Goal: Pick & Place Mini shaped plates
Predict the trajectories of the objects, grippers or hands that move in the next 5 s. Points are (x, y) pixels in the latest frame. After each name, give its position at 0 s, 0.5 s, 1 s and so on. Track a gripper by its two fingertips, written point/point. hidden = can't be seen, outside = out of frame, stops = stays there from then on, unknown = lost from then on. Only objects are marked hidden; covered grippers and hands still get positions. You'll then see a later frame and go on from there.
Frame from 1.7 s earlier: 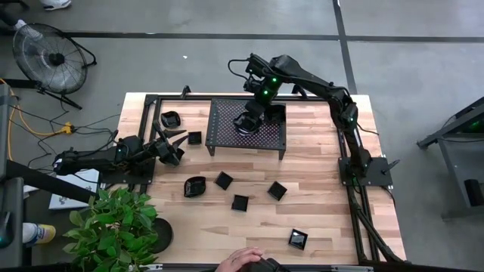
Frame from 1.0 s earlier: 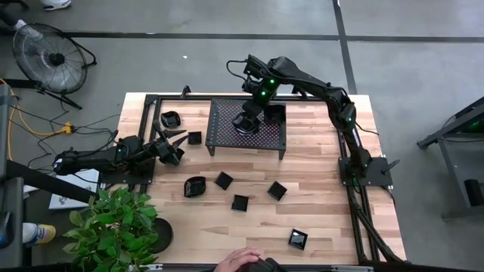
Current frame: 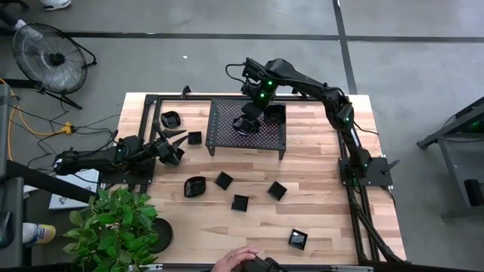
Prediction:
robot's right gripper: (251, 118)/(251, 118) (251, 119)/(252, 117) (250, 118)/(253, 116) (253, 115)/(255, 112) (267, 129)/(267, 125) (280, 171)/(278, 166) (305, 190)/(303, 184) (310, 219)/(309, 213) (306, 229)/(306, 224) (302, 234)/(302, 229) (299, 237)/(299, 232)

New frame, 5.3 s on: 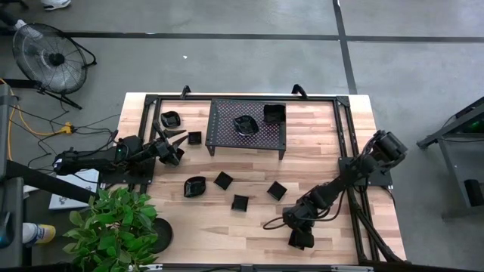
black square mini plate: (298, 240) (298, 242) (296, 241) (290, 237) (281, 230) (260, 197) (237, 157) (227, 127) (223, 123) (220, 122) (218, 122)
robot's right gripper: (299, 237)/(299, 233) (298, 238)/(298, 237) (297, 236)/(297, 236) (294, 231)/(294, 231) (281, 224)/(281, 224) (264, 192)/(264, 192) (240, 152)/(240, 152) (230, 117)/(230, 117) (230, 120)/(230, 120) (227, 116)/(227, 116) (226, 118)/(226, 118)

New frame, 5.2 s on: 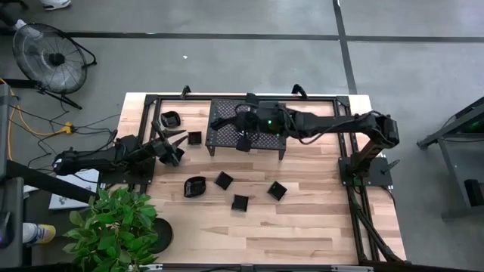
black square mini plate: (218, 124) (211, 128) (206, 126) (202, 126) (200, 126) (200, 125) (200, 125) (200, 125) (199, 123) (201, 121) (210, 124)
robot's left gripper: (186, 131)/(189, 136) (193, 128)/(198, 140) (191, 115)/(199, 127) (192, 116)/(199, 126) (192, 116)/(199, 126) (195, 119)/(197, 124) (196, 121)/(196, 122) (197, 123)/(197, 123) (196, 122)/(196, 122) (196, 121)/(196, 121) (203, 124)/(203, 124)
robot's right gripper: (225, 121)/(225, 121) (219, 125)/(219, 125) (215, 123)/(215, 123) (210, 127)/(210, 127) (210, 127)/(210, 127) (209, 127)/(209, 127) (208, 128)/(208, 128) (208, 128)/(208, 128) (208, 130)/(210, 126) (226, 117)/(232, 112) (242, 126)/(248, 120)

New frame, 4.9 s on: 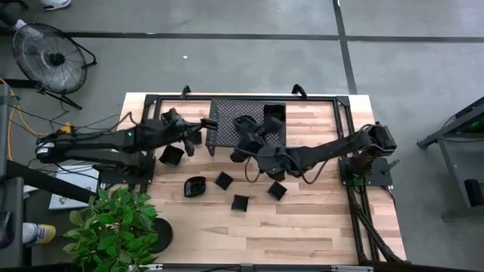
black square mini plate: (209, 124) (213, 122) (217, 121) (218, 118) (217, 118) (217, 120) (218, 122) (220, 124) stops
robot's left gripper: (204, 123)/(204, 123) (204, 125)/(204, 125) (213, 127)/(213, 127) (212, 120)/(212, 120) (213, 120)/(213, 120) (211, 123)/(211, 123) (212, 125)/(212, 125) (213, 126)/(215, 127) stops
robot's right gripper: (239, 123)/(245, 118) (248, 130)/(254, 125) (252, 134)/(258, 128) (254, 142)/(260, 136) (254, 149)/(260, 143) (254, 154)/(260, 148) stops

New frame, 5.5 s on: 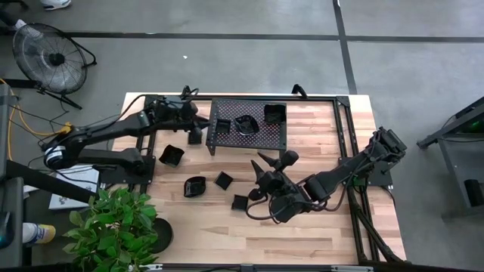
black square mini plate: hidden hidden hidden hidden (278, 190) (278, 190) (278, 190) (276, 191) (262, 191) (247, 185) (240, 192)
robot's left gripper: (209, 119)/(211, 122) (205, 117)/(206, 121) (201, 114)/(202, 118) (205, 123)/(205, 127) (205, 125)/(205, 129) (205, 125)/(205, 129) (205, 125)/(205, 129) (205, 125)/(205, 129) (206, 133)/(206, 137) (207, 140)/(207, 144) (211, 166)/(209, 169)
robot's right gripper: (252, 160)/(258, 153) (254, 174)/(257, 167) (267, 181)/(271, 175) (277, 197)/(279, 190) (284, 198)/(282, 192) (282, 197)/(280, 192) (282, 197)/(281, 195) (279, 198)/(279, 198) (269, 197)/(269, 197) (252, 190)/(252, 190) (245, 193)/(245, 193)

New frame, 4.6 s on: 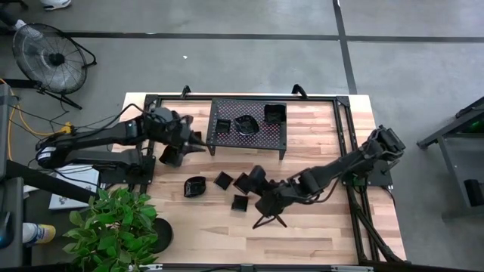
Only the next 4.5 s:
black square mini plate: (244, 184) (239, 194) (234, 200) (230, 196) (228, 193) stops
robot's left gripper: (207, 145)/(207, 149) (211, 173)/(208, 176) (220, 184)/(218, 185) (221, 187)/(219, 188) (222, 188)/(220, 189) (223, 188)/(221, 189) (221, 190)/(221, 190) (222, 188)/(222, 188) (225, 181)/(223, 183) (226, 185)/(223, 187)
robot's right gripper: (250, 189)/(250, 189) (245, 196)/(245, 196) (240, 203)/(240, 203) (236, 200)/(236, 200) (234, 196)/(234, 196) stops

